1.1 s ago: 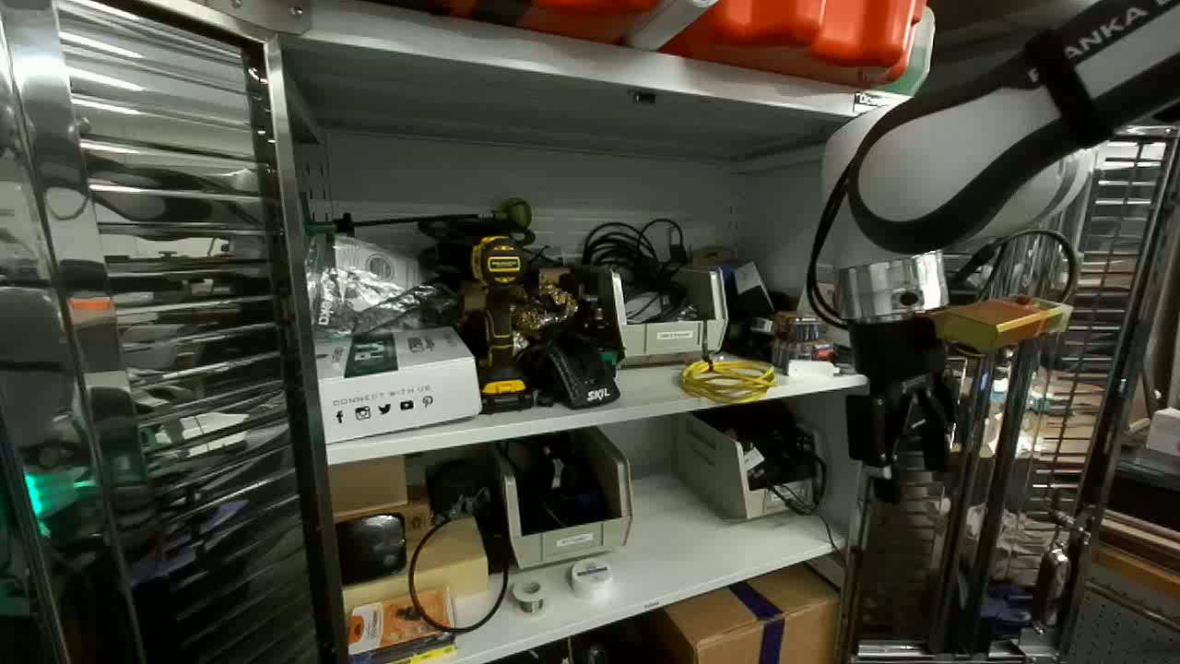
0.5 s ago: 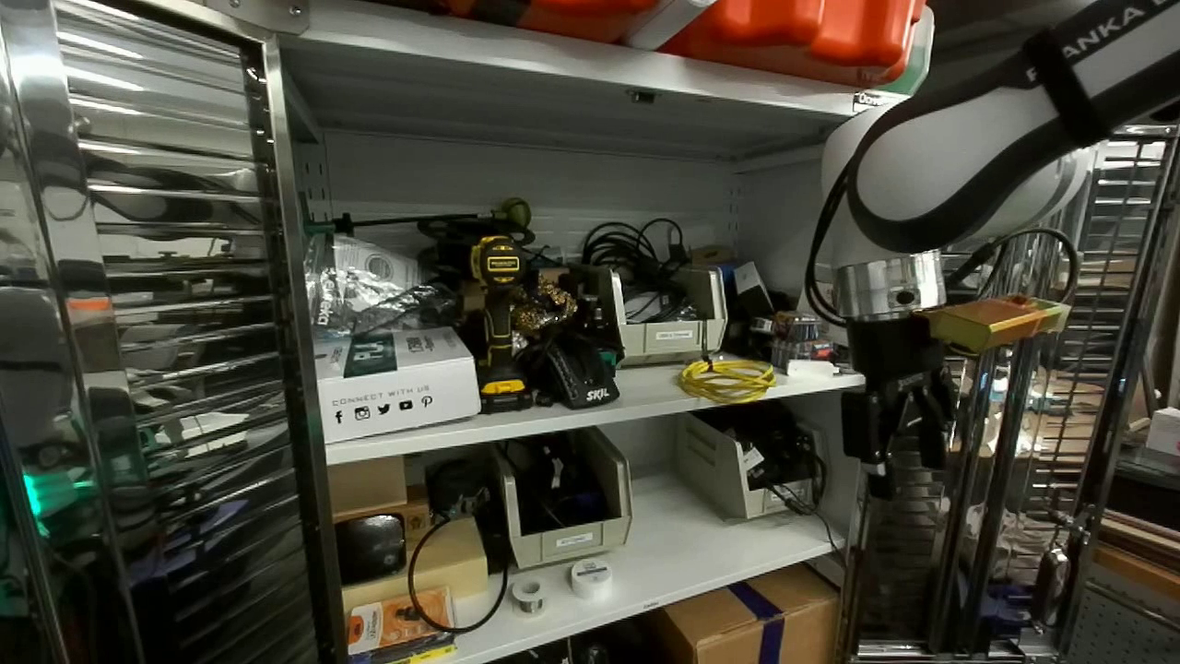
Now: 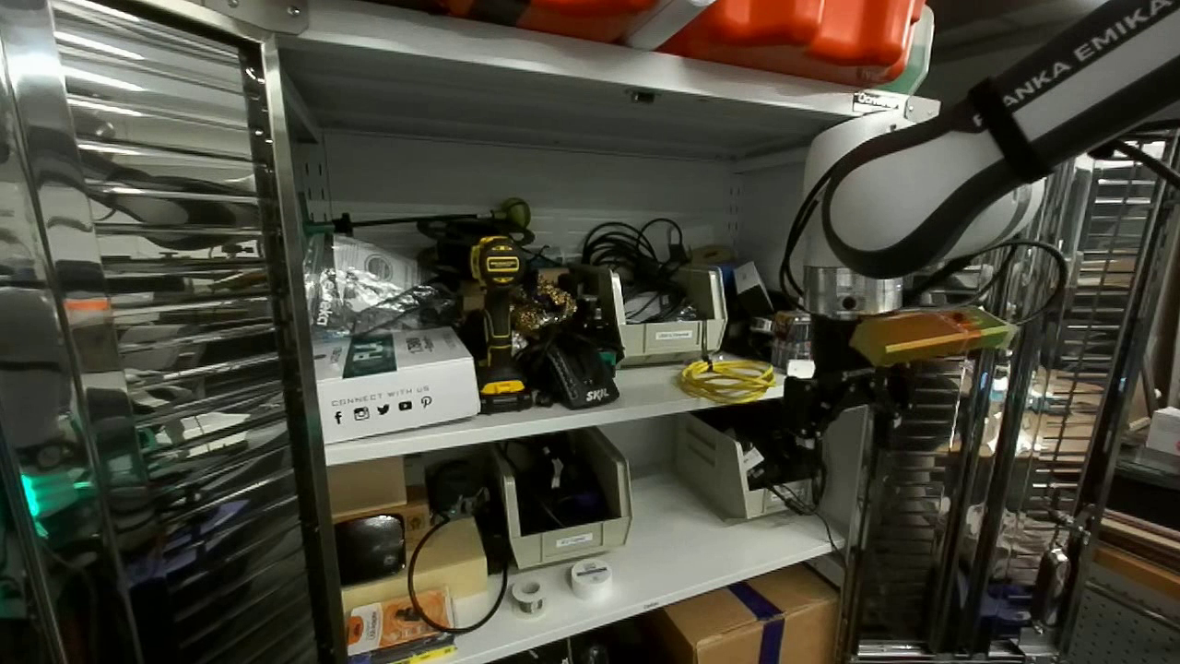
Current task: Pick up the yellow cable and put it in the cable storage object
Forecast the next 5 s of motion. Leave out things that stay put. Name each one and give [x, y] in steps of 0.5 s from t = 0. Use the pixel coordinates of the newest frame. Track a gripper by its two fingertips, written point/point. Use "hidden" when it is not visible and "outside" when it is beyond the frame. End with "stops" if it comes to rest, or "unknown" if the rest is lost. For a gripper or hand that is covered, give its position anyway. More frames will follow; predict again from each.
coiled yellow cable: [728, 378] [728, 378] [728, 378] [728, 378] [728, 378] [728, 378] [721, 379] [716, 384] [727, 392] [744, 379] [748, 324]
gripper: [880, 448]/[816, 466] [877, 389]/[805, 398] [857, 383]/[789, 376] [824, 374]/[762, 359] [809, 380]/[750, 365] [787, 393]/[729, 380] [771, 395]/[739, 387] [755, 393]/[750, 391] [775, 402]/[769, 402] [795, 385]/[788, 385] [799, 336]/[793, 334]

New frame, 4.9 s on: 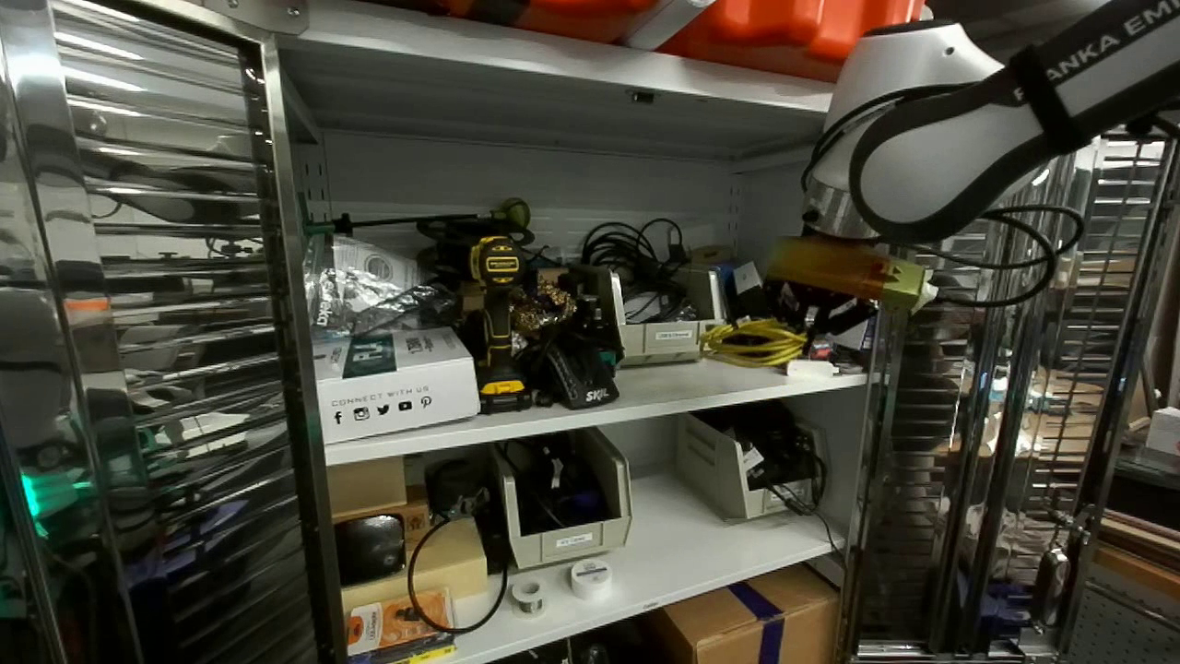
coiled yellow cable: [754, 341] [726, 286] [687, 252] [655, 241] [647, 257] [654, 281] [658, 292] stops
gripper: [804, 351]/[797, 349] [771, 299]/[766, 296] [722, 277]/[718, 274] [683, 257]/[680, 254] [680, 272]/[676, 269] [692, 281]/[677, 273] [699, 285]/[659, 268] [707, 276]/[657, 260] [726, 327]/[667, 318] [790, 369]/[723, 368] [892, 358]/[819, 366]

